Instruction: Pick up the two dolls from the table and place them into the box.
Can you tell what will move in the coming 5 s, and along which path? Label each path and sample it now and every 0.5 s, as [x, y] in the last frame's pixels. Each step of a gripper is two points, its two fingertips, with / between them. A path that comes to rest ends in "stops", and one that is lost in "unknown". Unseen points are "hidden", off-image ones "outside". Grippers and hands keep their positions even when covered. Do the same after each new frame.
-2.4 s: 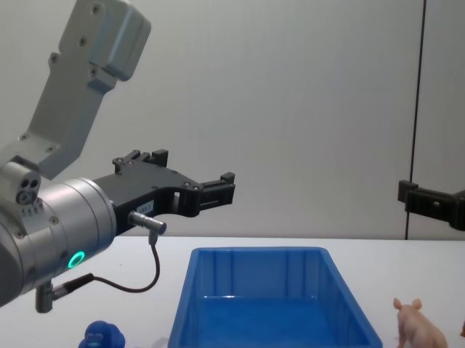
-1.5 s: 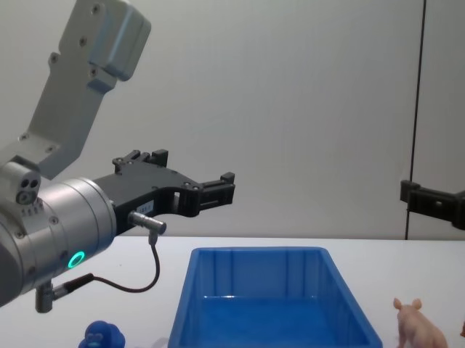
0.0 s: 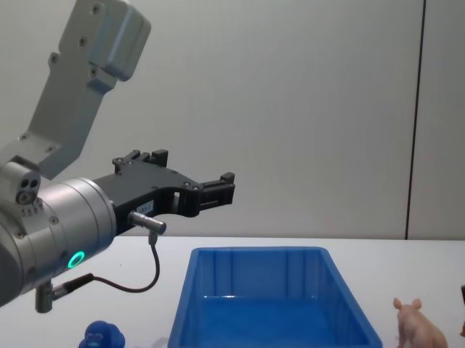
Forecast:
brown toy animal: [464, 330] [464, 330] [464, 327] [461, 300] [445, 232] [380, 224] [309, 291] [279, 336] stops
robot's right gripper: outside outside outside outside [437, 226]/[461, 218] [361, 206]/[384, 198] [306, 247]/[337, 233] [296, 255]/[349, 233] [347, 262]/[399, 241] [387, 296]/[438, 272] [402, 342]/[454, 315]

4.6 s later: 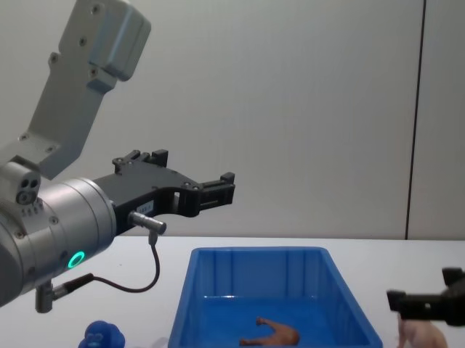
brown toy animal: [275, 336] [275, 336] [275, 336] [275, 336] [275, 336] [275, 336] [269, 337] [243, 341] stops
pink toy pig: [419, 330] [419, 330] [419, 329] [411, 320] [379, 279] [348, 238] [317, 252] [309, 329] stops
robot's left gripper: [162, 156]/[224, 178] [162, 156]/[224, 178] [162, 156]/[224, 178] [162, 156]/[224, 178] [162, 156]/[224, 178] [162, 156]/[224, 178] [162, 156]/[224, 178] [162, 156]/[224, 178] [162, 156]/[224, 178] [157, 161]/[219, 184] [104, 196]/[170, 219]
robot's right gripper: [391, 304]/[442, 280] outside/[455, 323] outside/[447, 347] outside/[437, 343] [410, 287]/[431, 280] [359, 233]/[379, 227] [301, 253]/[329, 241] [288, 252]/[339, 229] [331, 228]/[381, 208] [355, 223]/[404, 204] [361, 222]/[410, 202]

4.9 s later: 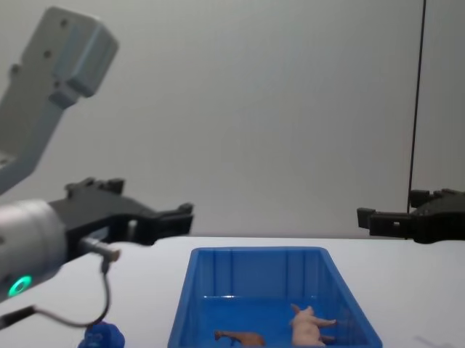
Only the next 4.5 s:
blue toy gorilla: [102, 340] [102, 340] [102, 340] [102, 340] [104, 339] [105, 339] [109, 333] [128, 267] [192, 230] [241, 291]
robot's left gripper: [117, 186]/[181, 209] [72, 236]/[138, 258] [70, 279]/[130, 303] [71, 308]/[125, 334] [71, 316]/[121, 342] [93, 327]/[126, 347] [106, 327]/[128, 342] [128, 260]/[146, 273] [190, 221]/[210, 236] [224, 206]/[263, 236]

